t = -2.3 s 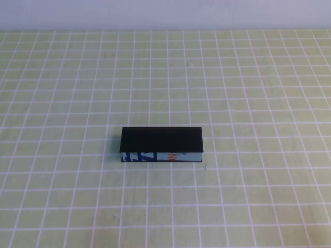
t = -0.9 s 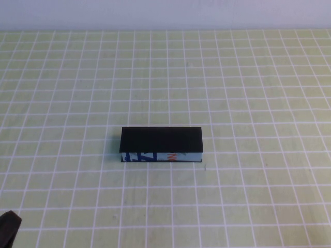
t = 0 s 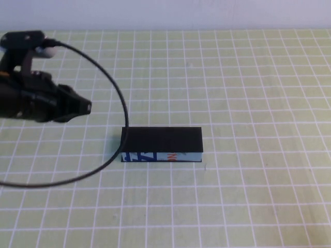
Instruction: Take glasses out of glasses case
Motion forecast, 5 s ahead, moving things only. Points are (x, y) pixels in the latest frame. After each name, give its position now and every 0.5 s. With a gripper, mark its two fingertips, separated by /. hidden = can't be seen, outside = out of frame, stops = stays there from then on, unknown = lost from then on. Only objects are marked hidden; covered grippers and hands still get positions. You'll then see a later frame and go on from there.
robot's left gripper: (87, 111)/(87, 111) (127, 103)/(127, 103) (136, 121)/(136, 121) (137, 124)/(137, 124) (138, 125)/(138, 125) stops
robot's right gripper: outside outside outside outside outside (244, 144)/(244, 144) (175, 162)/(177, 156) (167, 157)/(170, 142) (168, 159)/(170, 144) (168, 152)/(168, 144) (167, 150)/(167, 142)

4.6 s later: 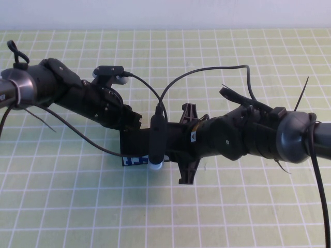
black glasses case with printed side: (161, 145) (160, 144) (157, 140) (154, 140) (153, 140) (153, 140) (153, 141) (153, 141) (154, 131) (155, 129) (155, 134)
robot's left gripper: (139, 127)/(139, 127) (139, 127)/(139, 127) (137, 117)/(137, 117) (111, 103)/(111, 103) (119, 140)/(120, 140) (123, 139)/(123, 139) (124, 138)/(124, 138) (124, 138)/(124, 138) (124, 138)/(124, 138) (124, 139)/(124, 139) (129, 135)/(129, 135)
robot's right gripper: (168, 152)/(168, 144) (167, 148)/(167, 144) (163, 134)/(163, 133) (160, 130)/(160, 130) (158, 127)/(158, 127) (157, 127)/(157, 127) (145, 128)/(149, 122) (160, 154)/(160, 154) (163, 112)/(163, 112) (162, 115)/(162, 115) (163, 119)/(163, 119)

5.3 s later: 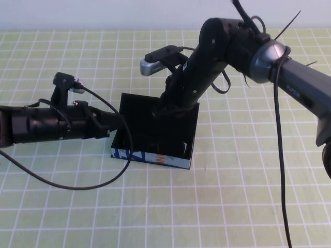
black-framed glasses: (155, 146) (155, 146) (155, 146) (155, 145) (156, 143) (160, 134) (182, 107) (258, 114) (251, 137) (247, 150) (247, 150)
robot's left gripper: (126, 120)/(126, 120) (123, 107)/(123, 107) (127, 111)/(127, 111) (127, 111)/(127, 111) (127, 113)/(127, 113) (127, 113)/(127, 113) (118, 86)/(118, 86) (115, 84)/(115, 84) (108, 74)/(108, 75) (105, 73)/(105, 73) (78, 36)/(78, 36)
robot's right gripper: (162, 118)/(162, 118) (145, 140)/(147, 137) (152, 146)/(156, 134) (151, 148)/(155, 135) (154, 151)/(157, 140) (156, 142)/(157, 139) (166, 91)/(168, 89) (255, 116)/(258, 116) (242, 143)/(245, 143) (242, 142)/(256, 144) (294, 166)/(296, 166)

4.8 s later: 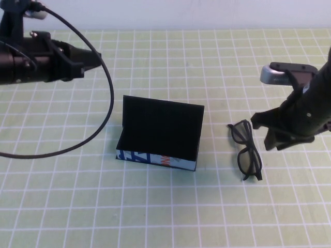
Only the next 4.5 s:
robot's left gripper: (98, 57)/(99, 57) (34, 62)/(34, 62) outside outside outside outside outside outside outside outside
robot's right gripper: (267, 145)/(275, 146) outside outside outside outside outside outside outside stops

